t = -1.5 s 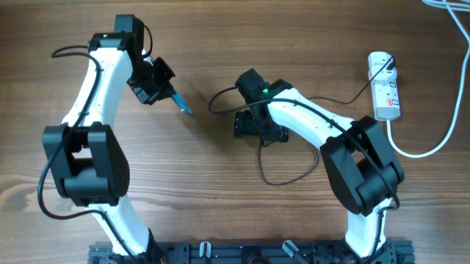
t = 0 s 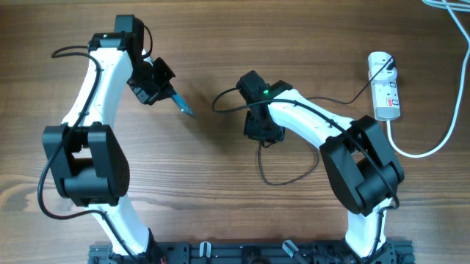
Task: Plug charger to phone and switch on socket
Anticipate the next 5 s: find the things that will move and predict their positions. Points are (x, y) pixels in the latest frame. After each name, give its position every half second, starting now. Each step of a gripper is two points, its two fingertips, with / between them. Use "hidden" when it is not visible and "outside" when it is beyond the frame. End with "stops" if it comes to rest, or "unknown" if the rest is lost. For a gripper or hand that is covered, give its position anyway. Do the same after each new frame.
blue Galaxy phone: (176, 98) (176, 98) (176, 98) (177, 99) (179, 98) (206, 71) (219, 63) (227, 60) (233, 60) (236, 62) (239, 62)
black charger cable plug: (262, 134) (262, 134) (262, 134) (262, 134) (262, 134) (249, 116) (240, 113) (233, 115) (234, 113) (237, 108) (239, 106)
robot's left gripper: (174, 95)/(174, 94) (174, 95)/(174, 95) (174, 95)/(174, 95) (174, 95)/(174, 95) (175, 95)/(175, 95) (210, 68)/(210, 68) (229, 50)/(229, 50) (227, 57)/(228, 57) (233, 59)/(234, 59) (236, 61)/(237, 61) (237, 62)/(238, 62)
robot's right gripper: (259, 137)/(264, 138) (257, 138)/(269, 140) (261, 141)/(266, 142) (261, 142)/(265, 142) (263, 142)/(263, 142) (250, 130)/(250, 130) (232, 143)/(232, 143) (230, 133)/(230, 133) (237, 125)/(237, 125) (237, 122)/(237, 121) (241, 121)/(242, 121)

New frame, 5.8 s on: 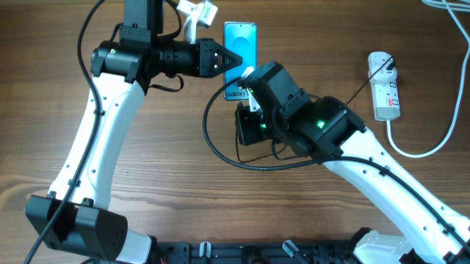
blue Galaxy phone: (240, 61) (241, 60) (242, 61) (242, 62) (242, 62) (242, 64) (240, 66) (238, 67) (238, 67) (207, 65) (173, 79)
black charger cable plug: (240, 106) (241, 107) (242, 106) (241, 106) (240, 106) (239, 108) (238, 109) (236, 111) (236, 111) (212, 105) (211, 108)
robot's left gripper: (239, 60)/(239, 60) (240, 59)/(240, 59) (241, 60)/(241, 60) (241, 61)/(241, 61) (241, 62)/(241, 62) (241, 64)/(241, 64) (239, 64)/(239, 64) (238, 66)/(238, 66) (237, 66)/(237, 66) (205, 64)/(206, 64) (161, 78)/(161, 77)
robot's right gripper: (239, 122)/(239, 121) (239, 122)/(239, 122) (241, 121)/(241, 121) (241, 121)/(241, 121) (239, 121)/(240, 120) (238, 122)/(239, 122) (239, 122)/(240, 122) (238, 117)/(238, 117) (239, 116)/(240, 116) (226, 124)/(258, 116) (200, 110)/(237, 105)

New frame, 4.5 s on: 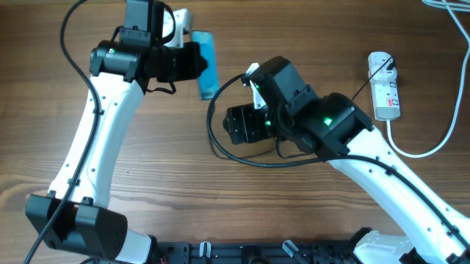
blue Galaxy phone: (205, 65) (171, 80) (143, 93) (141, 94) (140, 95) (140, 95) (140, 95) (140, 95) (140, 95) (151, 71) (172, 17)
black charger cable plug: (210, 105) (211, 108) (211, 110) (211, 110) (211, 110) (211, 111) (214, 114) (217, 117) (217, 117) (215, 108) (211, 87)
robot's left gripper: (201, 65)/(201, 65) (159, 78)/(159, 78) (135, 85)/(135, 85) (134, 87)/(135, 87) (134, 88)/(135, 88) (134, 88)/(135, 88) (134, 88)/(135, 88) (134, 88)/(135, 88) (134, 88)/(135, 88) (155, 64)/(156, 64) (171, 19)/(172, 19)
robot's right gripper: (226, 124)/(257, 116) (198, 108)/(235, 104) (210, 114)/(220, 114) (202, 112)/(211, 113) (208, 113)/(216, 114) (208, 114)/(214, 114) (214, 114)/(216, 114) (218, 118)/(224, 118) (219, 117)/(220, 117) (219, 118)/(220, 118) (216, 103)/(217, 103)

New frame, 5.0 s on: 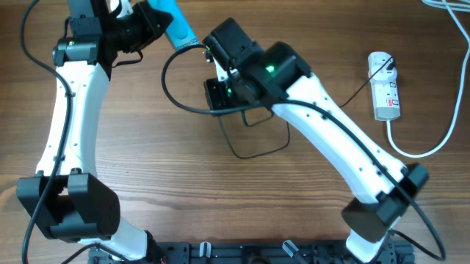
blue Galaxy phone: (172, 17) (198, 23) (199, 29) stops
black charger cable plug: (211, 87) (201, 91) (209, 83) (211, 78) (213, 75) (213, 74) (211, 76) stops
robot's left gripper: (171, 19)/(172, 19) (196, 24)/(196, 23) (198, 27)/(198, 26) stops
robot's right gripper: (216, 103)/(217, 103) (206, 108)/(206, 108) (214, 98)/(214, 97) (217, 91)/(217, 91) (217, 90)/(217, 90) (216, 91)/(217, 90) (214, 90)/(215, 90) stops

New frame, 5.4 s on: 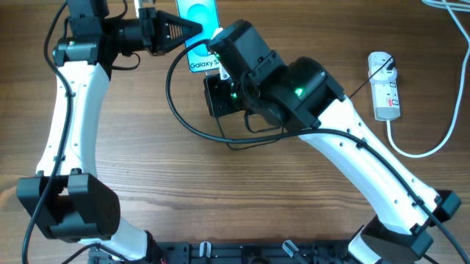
blue Galaxy phone: (200, 32) (200, 32) (200, 32) (201, 33) (203, 33) (205, 34) (204, 33) (203, 33) (203, 32) (204, 39) (210, 66)
black charger cable plug: (209, 76) (209, 76) (209, 76) (210, 76) (211, 76) (213, 77) (213, 77) (213, 76) (212, 76) (213, 83) (216, 106)
robot's left gripper: (200, 30)/(200, 29) (200, 30)/(200, 30) (200, 30)/(200, 30) (200, 30)/(200, 30) (204, 31)/(204, 31) (205, 31)/(205, 31) (205, 32)/(205, 32) (205, 32)/(205, 32) (203, 31)/(204, 31) (206, 37)/(206, 37) (210, 65)/(210, 65)
robot's right gripper: (212, 92)/(212, 92) (212, 93)/(213, 92) (213, 91)/(214, 91) (213, 91)/(214, 91) (214, 92)/(214, 91) (216, 91)/(217, 91) (217, 92)/(217, 91) (216, 90)/(216, 90) (215, 87)/(215, 87) (200, 84)/(232, 74) (236, 88)/(280, 85)

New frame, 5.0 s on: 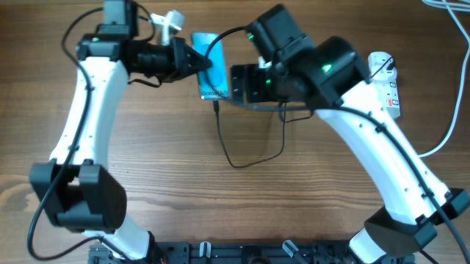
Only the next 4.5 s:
blue Galaxy phone: (210, 66) (235, 87) (241, 89) (237, 87) (232, 93) (231, 98) (231, 103) (227, 107) stops
black charger cable plug: (216, 106) (231, 125) (232, 126) (229, 123) (228, 127) (228, 130) (229, 134) stops
robot's left gripper: (210, 65)/(210, 65) (235, 88)/(235, 88) (244, 91)/(244, 92) (236, 83)/(236, 83) (232, 94)/(232, 94) (229, 98)/(229, 98) (232, 103)/(233, 102) (220, 106)/(231, 104) (209, 104)/(231, 100) (181, 73)/(215, 69)
robot's right gripper: (236, 88)/(280, 85) (289, 83)/(333, 89) (288, 82)/(330, 89) (284, 86)/(324, 94) (281, 88)/(321, 97) (280, 89)/(320, 97) (280, 89)/(320, 97) (280, 89)/(320, 98) (285, 88)/(326, 96) (333, 71)/(371, 89)

